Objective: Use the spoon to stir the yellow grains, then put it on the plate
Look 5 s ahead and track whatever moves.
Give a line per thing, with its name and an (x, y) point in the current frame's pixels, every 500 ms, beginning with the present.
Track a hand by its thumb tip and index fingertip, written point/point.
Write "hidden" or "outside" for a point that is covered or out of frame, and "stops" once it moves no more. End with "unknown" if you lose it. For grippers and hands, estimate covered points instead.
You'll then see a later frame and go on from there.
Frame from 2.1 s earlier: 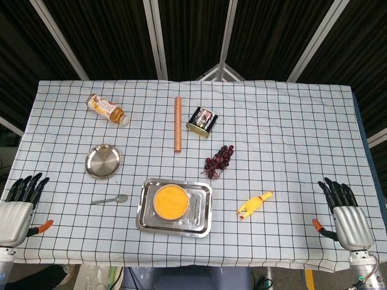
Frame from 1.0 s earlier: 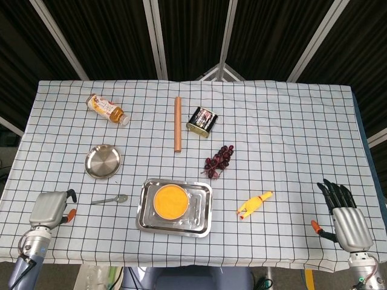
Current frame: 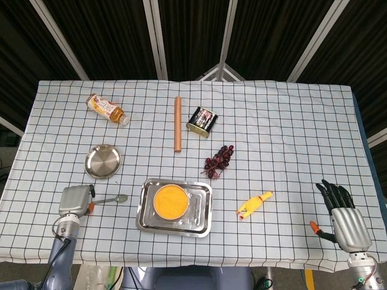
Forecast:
clear plastic spoon: (111, 200) (111, 200) (111, 200) (111, 200) (111, 200) (110, 202) (111, 200) (110, 188) (133, 175) (159, 181) (166, 185)
left robot hand: (93, 204)/(94, 197) (97, 203)/(98, 198) (99, 203)/(99, 198) (100, 204)/(100, 199) (101, 204)/(100, 200) (100, 204)/(100, 201) (100, 201)/(100, 198) (98, 187)/(99, 184) (124, 172)/(126, 168) (154, 177)/(158, 174) (162, 180)/(167, 177)

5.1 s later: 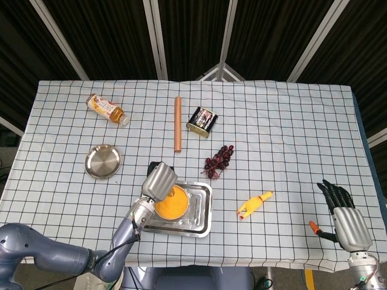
left robot hand: (162, 180)/(168, 177) (157, 179)/(167, 177) (153, 178)/(163, 176) (159, 181)/(169, 180) (173, 185)/(182, 184) (159, 179)/(169, 178) (161, 182)/(172, 181) (168, 187)/(179, 186) (169, 191)/(179, 189) (168, 195)/(178, 194) (170, 197)/(179, 196)

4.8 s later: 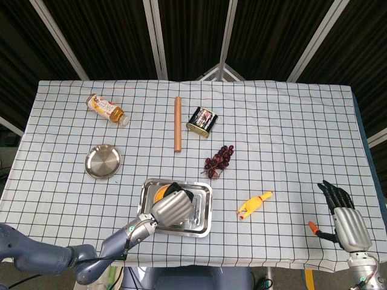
clear plastic spoon: hidden hidden hidden hidden (168, 202) (166, 198) (163, 196) (159, 193) (152, 187) (128, 169) (103, 160)
left robot hand: (173, 199)/(183, 198) (165, 194)/(174, 193) (166, 192)/(176, 190) (170, 195)/(181, 194) (166, 195)/(175, 193) (161, 191)/(169, 189) (158, 189)/(166, 186) (154, 187)/(161, 184) (146, 180)/(152, 177) (122, 165)/(126, 161) (97, 159)/(101, 155)

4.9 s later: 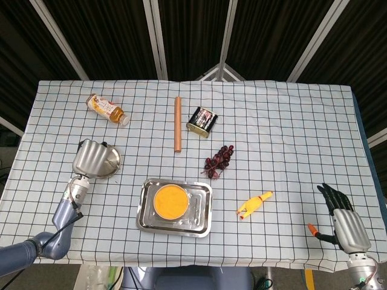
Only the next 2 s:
clear plastic spoon: (105, 160) (96, 161) (94, 162) stops
left robot hand: (99, 158)/(103, 155) (90, 161)/(93, 157) (87, 163)/(91, 155) (75, 165)/(81, 141) (62, 174)/(67, 137)

